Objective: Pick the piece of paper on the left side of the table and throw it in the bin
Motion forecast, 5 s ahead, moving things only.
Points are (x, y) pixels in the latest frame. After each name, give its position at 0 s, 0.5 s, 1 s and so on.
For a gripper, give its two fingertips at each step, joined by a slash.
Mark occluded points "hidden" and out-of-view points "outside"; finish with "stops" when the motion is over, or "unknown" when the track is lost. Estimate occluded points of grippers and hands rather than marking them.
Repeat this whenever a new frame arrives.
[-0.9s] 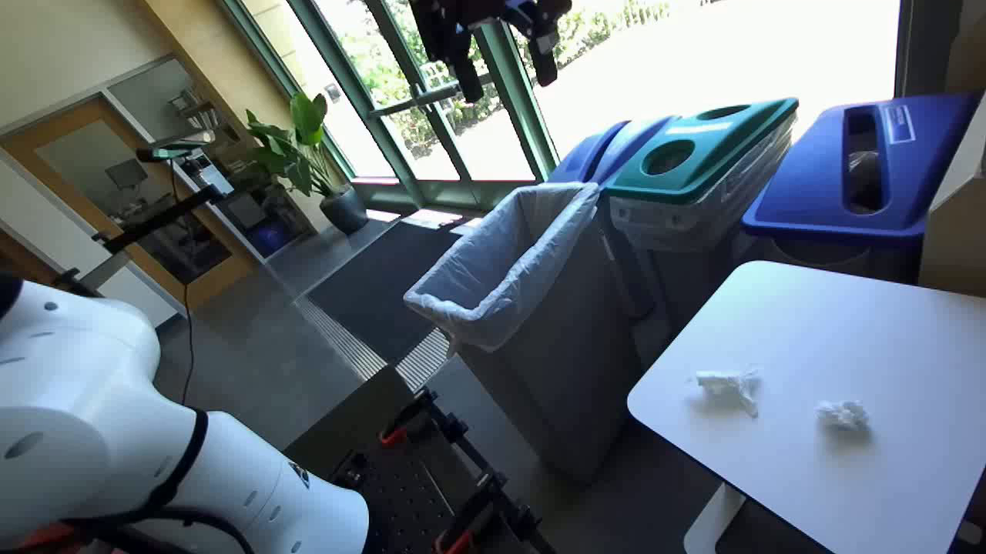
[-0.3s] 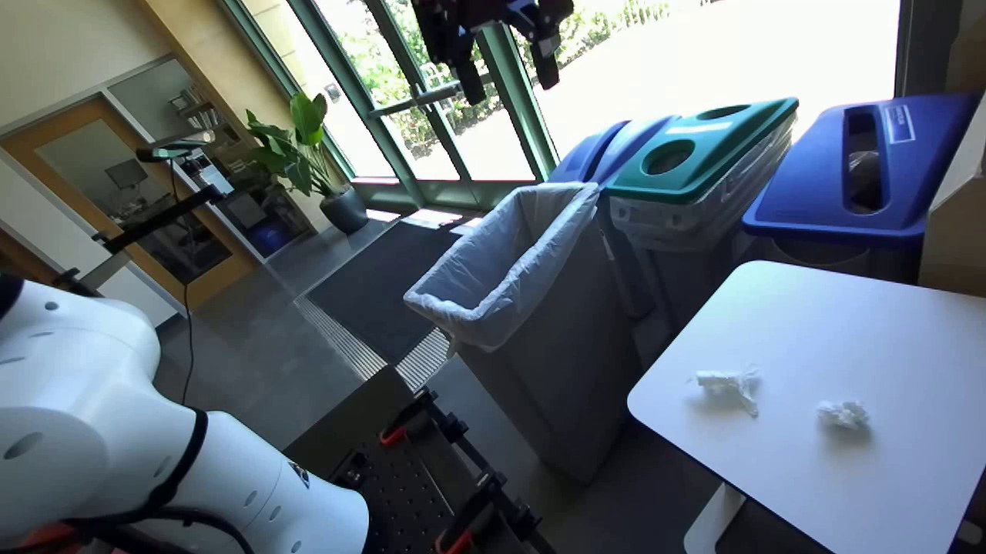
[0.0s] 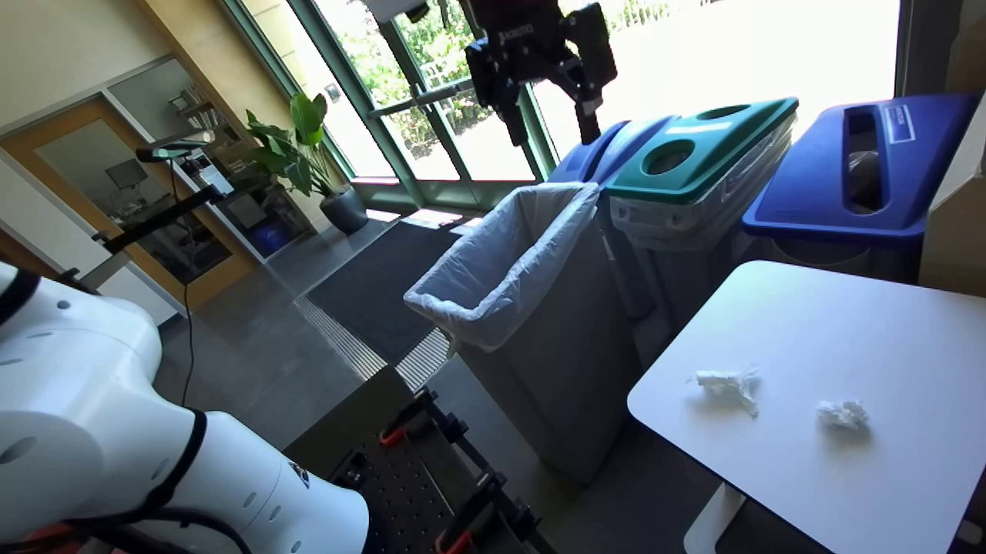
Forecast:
crumpled white paper: (727, 389) (727, 389) (727, 389) (727, 389) (727, 389) (727, 389) (727, 389) (716, 353) (704, 316) (621, 242) (542, 214)
gripper: (593, 142)/(527, 146) (674, 256)/(614, 238) (678, 270)/(619, 249) (689, 310)/(637, 281) (703, 359)/(661, 323) (733, 386)/(694, 345) (744, 392)/(717, 362) (739, 375)/(735, 370) (725, 329)/(724, 328) (632, 232)/(631, 231) (539, 205)/(538, 205)

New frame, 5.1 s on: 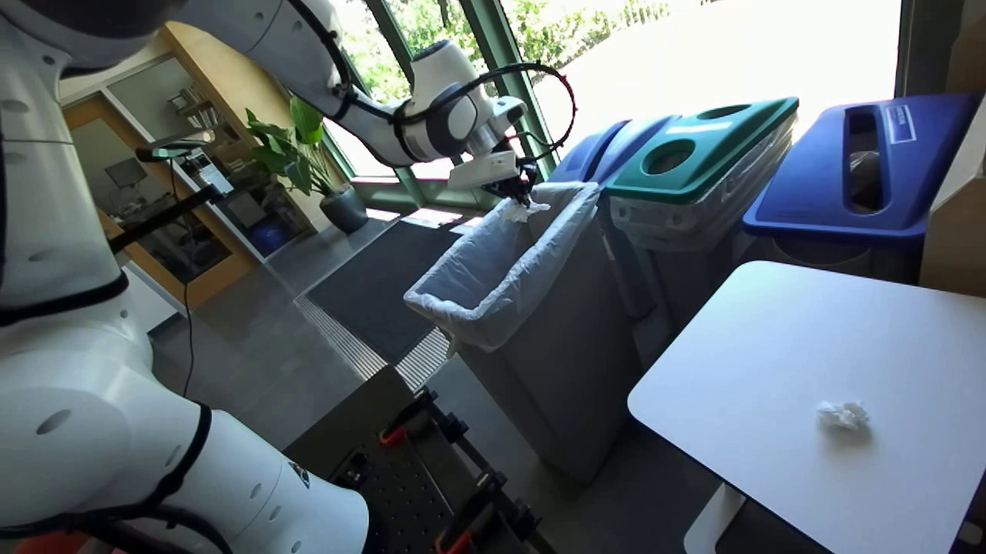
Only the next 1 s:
gripper: (528, 205)/(527, 206) (504, 209)/(502, 209) (513, 203)/(491, 211)

